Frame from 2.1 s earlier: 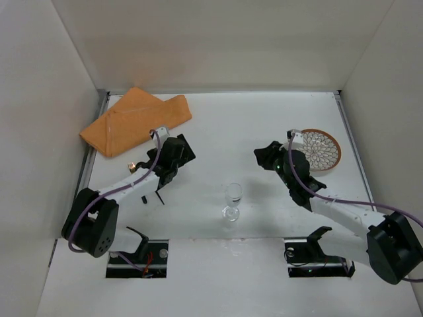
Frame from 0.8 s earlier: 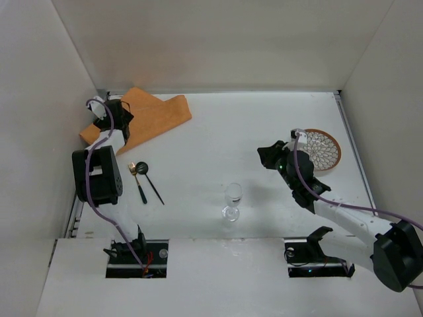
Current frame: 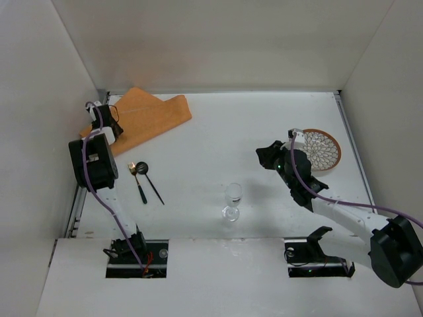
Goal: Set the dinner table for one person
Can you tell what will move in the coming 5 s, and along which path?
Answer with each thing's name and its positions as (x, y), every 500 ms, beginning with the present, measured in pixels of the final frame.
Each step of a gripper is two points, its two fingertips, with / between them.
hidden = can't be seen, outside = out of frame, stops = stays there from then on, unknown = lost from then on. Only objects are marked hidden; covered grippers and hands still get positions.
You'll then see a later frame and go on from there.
orange cloth placemat: (135, 122) (165, 113) (185, 114) (185, 115) (186, 115) (196, 119) (215, 127) (215, 127) (215, 127) (218, 126) (224, 125)
robot's left gripper: (112, 135)/(117, 132) (155, 122)/(157, 121) (185, 121)/(195, 118) (168, 125)/(179, 119) (168, 123)/(172, 120) (215, 111)/(217, 111) (243, 130)/(254, 137) (189, 144)/(202, 142) (169, 165)/(175, 162) (173, 164)/(175, 162) (177, 158)/(179, 157)
robot's right gripper: (257, 149)/(258, 149) (257, 149)/(258, 149) (257, 148)/(258, 148) (257, 149)/(258, 149) (257, 149)/(258, 149) (257, 148)/(258, 149) (267, 142)/(276, 145) (270, 148)/(273, 149) (267, 151)/(274, 158) (265, 150)/(265, 150) (271, 152)/(272, 154)

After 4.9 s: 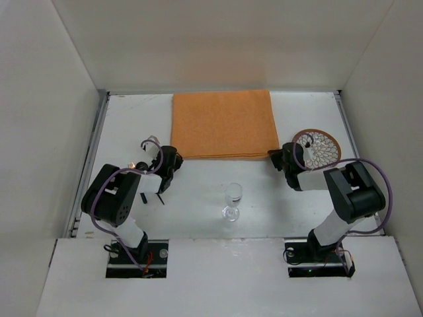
patterned plate with brown rim: (317, 150) (317, 150) (317, 150) (317, 150) (317, 150) (322, 146) (281, 118) (226, 116) (224, 122) stops
robot's left gripper: (176, 159)/(178, 157) (172, 164)/(182, 156) (179, 165)/(191, 159) (183, 163)/(196, 159) (183, 163)/(195, 159) (181, 163)/(194, 158) (180, 163)/(192, 158) (175, 162)/(187, 157) stops
robot's right gripper: (270, 152)/(270, 152) (270, 143)/(277, 155) (312, 140)/(318, 153) (330, 163)/(334, 175) (328, 166)/(329, 168) (333, 168)/(333, 168) (304, 132)/(304, 132) (244, 120)/(244, 120) (242, 125)/(243, 126) (244, 115)/(256, 123) (256, 130)/(257, 130)

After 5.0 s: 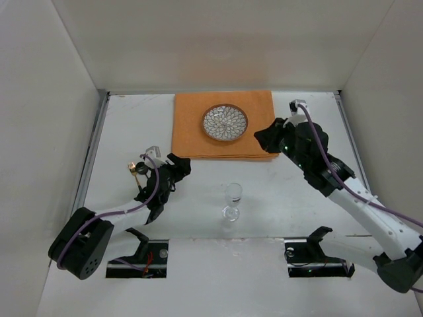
clear stemmed glass: (233, 201) (233, 201) (233, 201) (230, 200) (248, 146) (259, 101) (264, 97) (264, 94) (262, 93) (262, 91) (262, 89)
robot's right gripper: (255, 133)/(257, 133) (239, 178)/(250, 171) (236, 185)/(244, 179) (237, 185)/(237, 185) (260, 134)/(260, 134) (272, 89)/(272, 89) (275, 83)/(275, 83) (274, 83)/(274, 83) (270, 81)/(274, 81) (269, 69)/(281, 70) (272, 68)/(284, 70)

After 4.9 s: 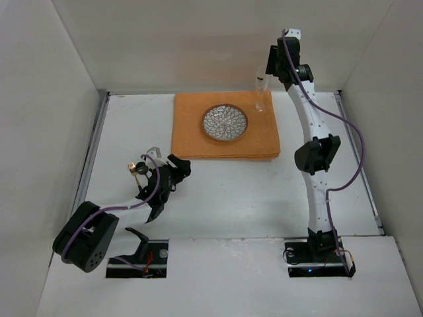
black spoon: (149, 181) (149, 181) (149, 181) (149, 181) (149, 181) (150, 181) (151, 180) (153, 177) (187, 176) (199, 183) (200, 185)
robot's left gripper: (177, 167)/(188, 161) (179, 166)/(188, 162) (173, 163)/(179, 161) (150, 181)/(158, 176) (150, 188)/(156, 184) (152, 188)/(156, 185) (154, 186)/(157, 184) (155, 184)/(157, 182) (184, 151)/(186, 151) (191, 168)/(198, 167) (194, 188)/(202, 185)
robot's right gripper: (272, 68)/(284, 70) (280, 66)/(288, 67) (276, 129)/(276, 129) (261, 153)/(263, 154) (254, 157)/(256, 157) (253, 156)/(257, 157) (261, 152)/(268, 153) (263, 151)/(270, 152) (270, 149)/(277, 151) (269, 152)/(276, 154) (268, 152)/(276, 155)

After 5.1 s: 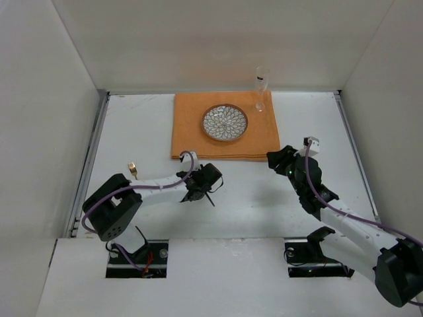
black spoon: (200, 185) (200, 185) (206, 182) (224, 164) (248, 140) (260, 128) stops
robot's left gripper: (195, 187)/(203, 184) (199, 183)/(201, 182) (191, 189)/(193, 189) (224, 162)/(227, 162) (258, 132)/(260, 132) (259, 127)/(261, 127) (258, 130)/(260, 130) (256, 131)/(262, 130) (251, 122)/(261, 120) (152, 154)/(159, 151) (137, 188)/(144, 182)
robot's right gripper: (268, 153)/(275, 155) (268, 152)/(275, 154) (269, 151)/(276, 153) (278, 149)/(285, 152) (282, 149)/(289, 153) (282, 150)/(289, 153) (281, 150)/(288, 154) (280, 150)/(287, 154) (282, 151)/(288, 154) (267, 158)/(268, 159) (267, 157)/(270, 158)

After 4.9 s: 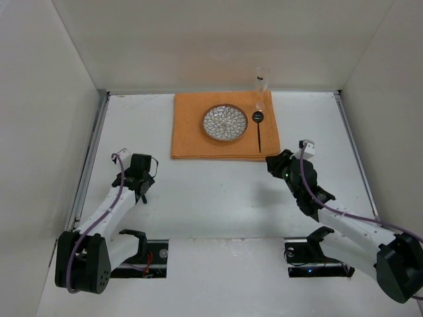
gold fork with dark handle: (138, 183) (138, 183) (139, 182) (152, 168) (185, 129) (190, 128) stops
robot's left gripper: (137, 187)/(145, 181) (137, 195)/(144, 190) (141, 189)/(144, 187) (152, 173)/(155, 172) (185, 133)/(188, 132) (190, 134)/(192, 134) (189, 138)/(192, 138) (184, 138)/(193, 138) (178, 137)/(202, 133) (187, 183)/(209, 180) (192, 187)/(214, 184)
robot's right gripper: (267, 157)/(270, 158) (267, 157)/(270, 158) (271, 153)/(275, 154) (271, 152)/(276, 154) (270, 153)/(275, 155) (270, 153)/(275, 155) (270, 153)/(275, 155) (269, 153)/(276, 156) (273, 153)/(275, 154) (271, 155)/(279, 158) (275, 154)/(285, 158)

